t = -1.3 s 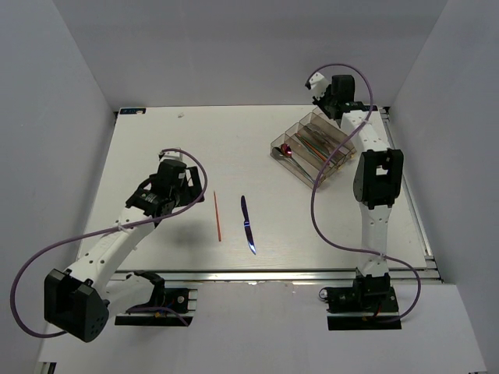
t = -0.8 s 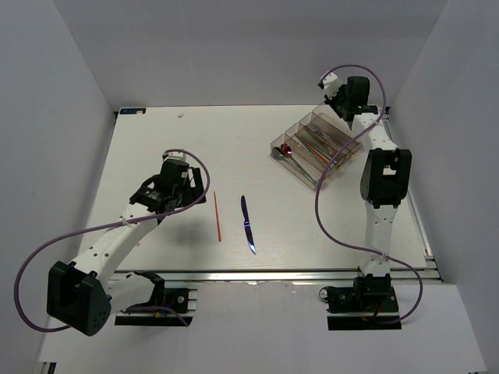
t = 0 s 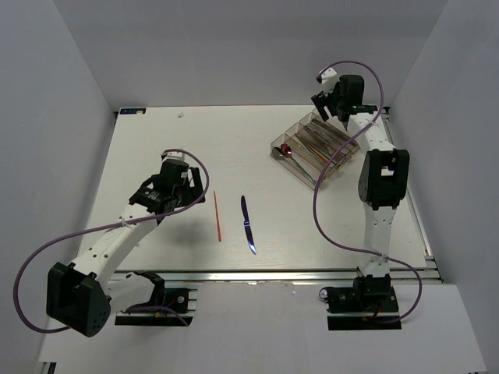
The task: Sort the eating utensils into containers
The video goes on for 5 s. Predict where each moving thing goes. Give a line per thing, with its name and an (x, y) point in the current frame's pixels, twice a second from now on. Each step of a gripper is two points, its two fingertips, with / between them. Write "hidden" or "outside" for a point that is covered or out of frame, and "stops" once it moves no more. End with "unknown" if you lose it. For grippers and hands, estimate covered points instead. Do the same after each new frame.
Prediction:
dark blue knife: (248, 225) (248, 225) (248, 225) (250, 221) (253, 213) (257, 206) hidden hidden hidden hidden (338, 128)
robot's left gripper: (174, 198)/(200, 194) (152, 195)/(178, 186) (154, 195)/(180, 187) (157, 195)/(183, 188) (158, 195)/(184, 188) (158, 195)/(184, 188) (160, 195)/(186, 188) (166, 196)/(192, 190) (168, 198)/(193, 193) (167, 198)/(192, 193) (139, 193)/(165, 181)
robot's right gripper: (321, 109)/(340, 96) (238, 176)/(259, 165) (235, 217)/(252, 210) (243, 214)/(248, 213) (247, 212)/(248, 212) (262, 183)/(264, 182) (309, 109)/(311, 108) (337, 110)/(338, 109) (332, 102)/(334, 101) (323, 110)/(341, 95) (216, 163)/(239, 153)

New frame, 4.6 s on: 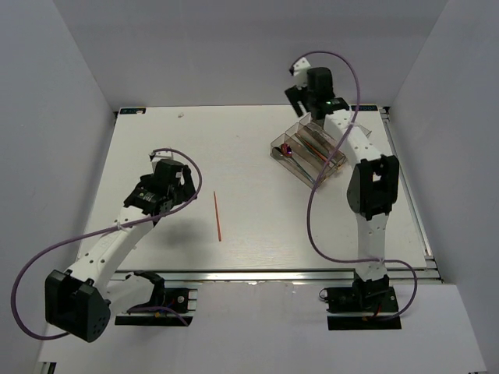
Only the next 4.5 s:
orange chopstick: (217, 216) (217, 216) (217, 216) (231, 213) (280, 147) (310, 131) (312, 151) stops
robot's left gripper: (162, 197)/(188, 191) (138, 193)/(163, 180) (140, 193)/(165, 180) (140, 193)/(166, 180) (141, 191)/(167, 179) (146, 192)/(172, 181) (147, 191)/(173, 180) (140, 183)/(166, 171) (113, 180)/(140, 163) (108, 188)/(136, 171)
robot's right gripper: (299, 105)/(320, 93) (205, 196)/(228, 187) (216, 220)/(222, 217) (227, 219)/(227, 219) (293, 137)/(293, 137) (316, 133)/(316, 133) (312, 148)/(325, 134) (325, 132)/(351, 124) (350, 166)/(380, 166) (353, 178)/(383, 178)

